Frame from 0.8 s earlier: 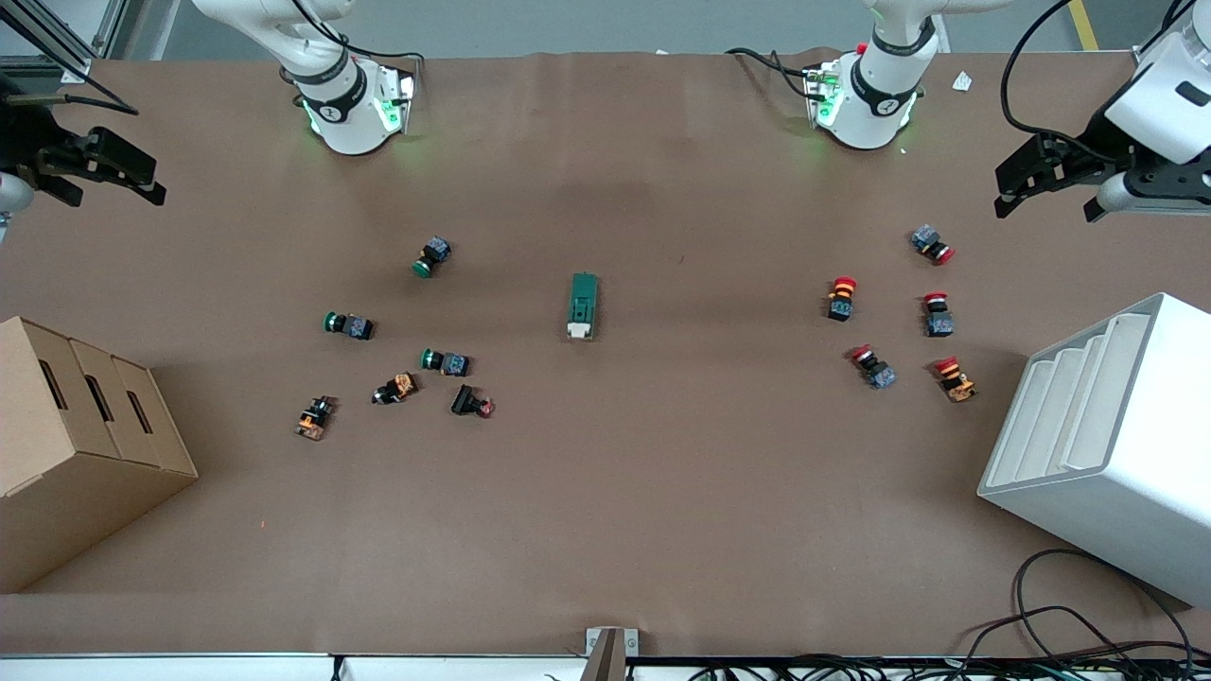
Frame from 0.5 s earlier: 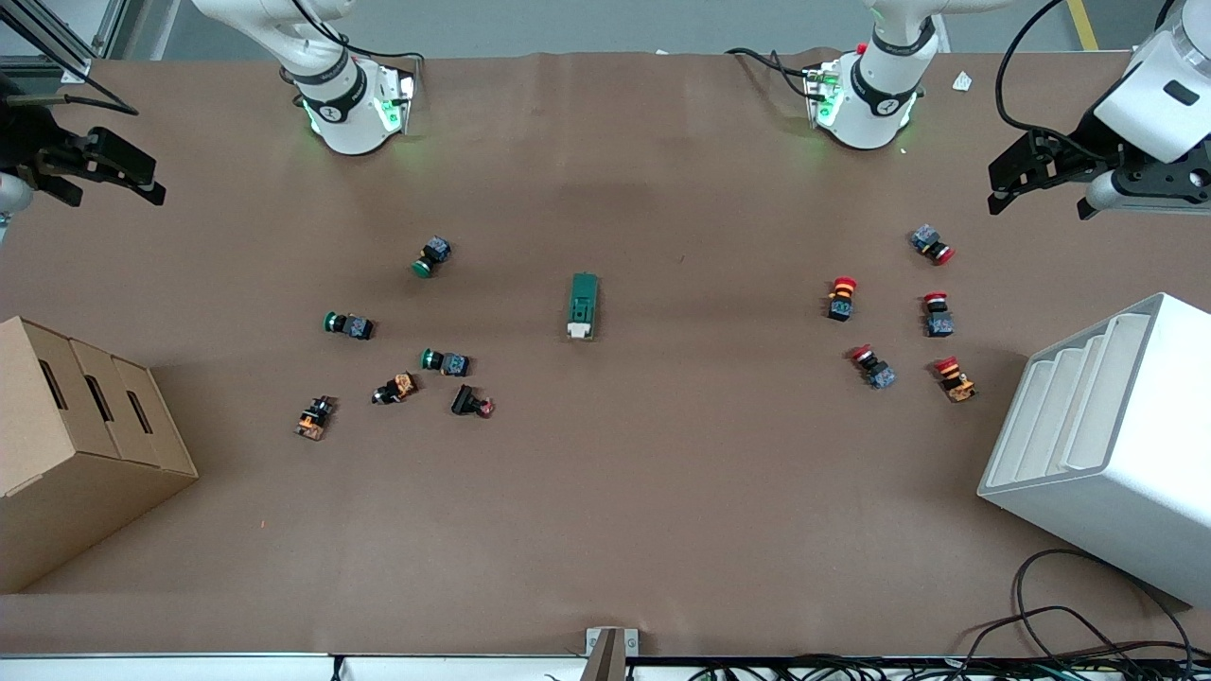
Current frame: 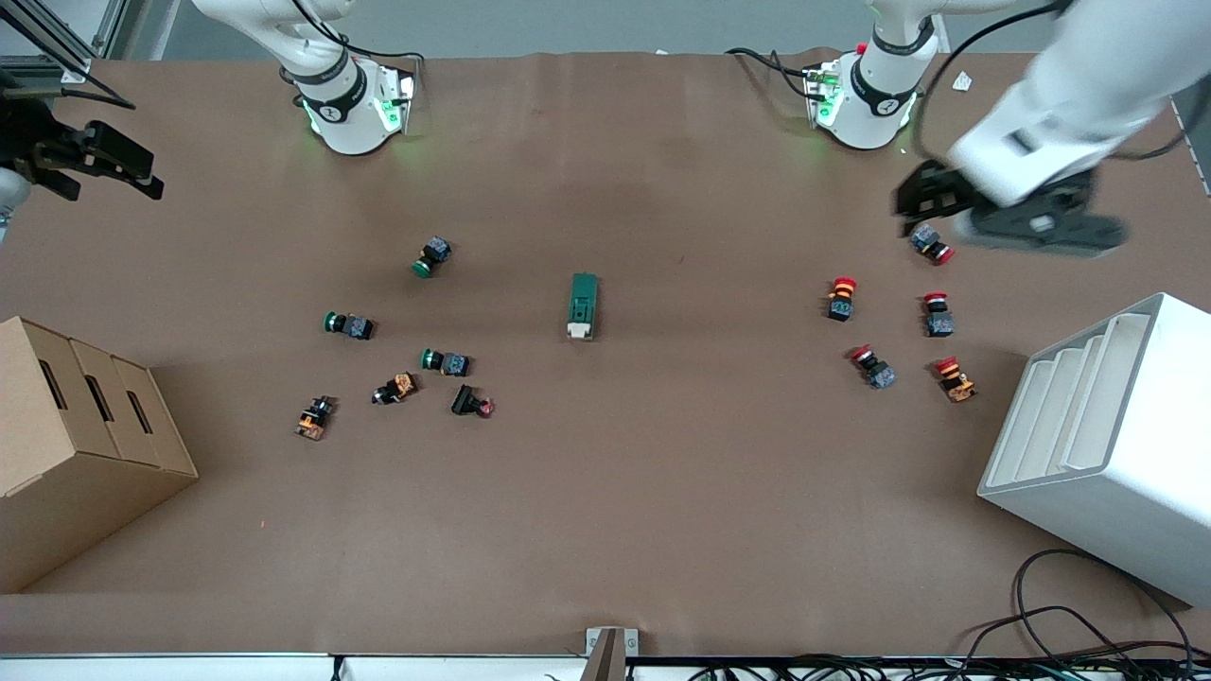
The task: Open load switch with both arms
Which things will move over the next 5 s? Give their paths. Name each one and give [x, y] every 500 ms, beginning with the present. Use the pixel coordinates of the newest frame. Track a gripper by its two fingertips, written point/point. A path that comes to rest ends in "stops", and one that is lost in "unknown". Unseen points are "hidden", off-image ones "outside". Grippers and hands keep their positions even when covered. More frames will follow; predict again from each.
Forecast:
robot's left gripper: [908, 231]/[988, 241] [683, 237]/[751, 232] [568, 246]/[620, 229] [554, 279]/[601, 265] [558, 291]/[605, 285] [563, 287]/[609, 286] stops
robot's right gripper: [82, 194]/[159, 193] [82, 204]/[158, 204] [111, 257]/[181, 258] [162, 282]/[230, 289] [326, 309]/[380, 338] [396, 313]/[439, 351] [490, 310]/[522, 352] [536, 311]/[563, 352] [554, 298]/[581, 339] [555, 284]/[582, 325] [542, 259]/[570, 299]

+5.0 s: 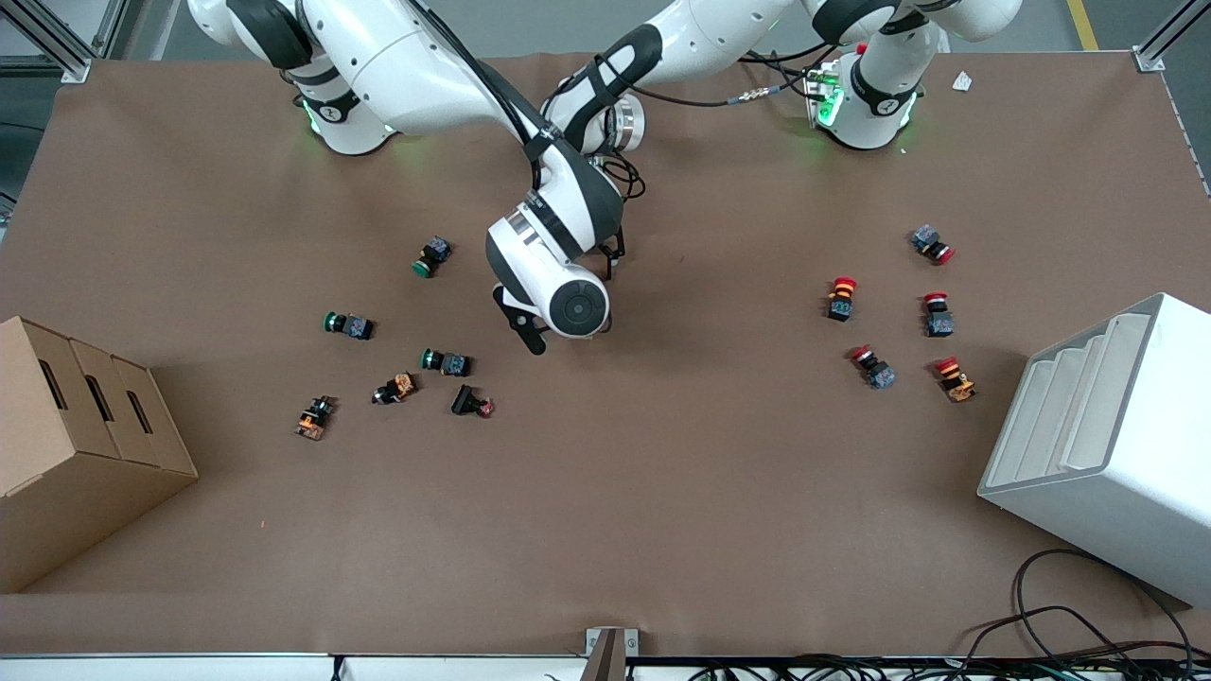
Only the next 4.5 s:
robot's left gripper: [562, 280]/[607, 279] [562, 280]/[607, 280] [561, 280]/[607, 280] [561, 281]/[607, 280] [563, 283]/[608, 281] [548, 286]/[598, 278] [590, 294]/[653, 291] [764, 320]/[842, 321] [913, 292]/[994, 290] [1011, 219]/[1093, 221]
robot's right gripper: [542, 259]/[570, 299] [549, 240]/[577, 279] [549, 243]/[578, 281] [497, 314]/[539, 348] [327, 379]/[387, 391] [180, 379]/[244, 381] [141, 367]/[205, 372] [131, 346]/[196, 351] [108, 301]/[176, 306] [101, 238]/[171, 241]

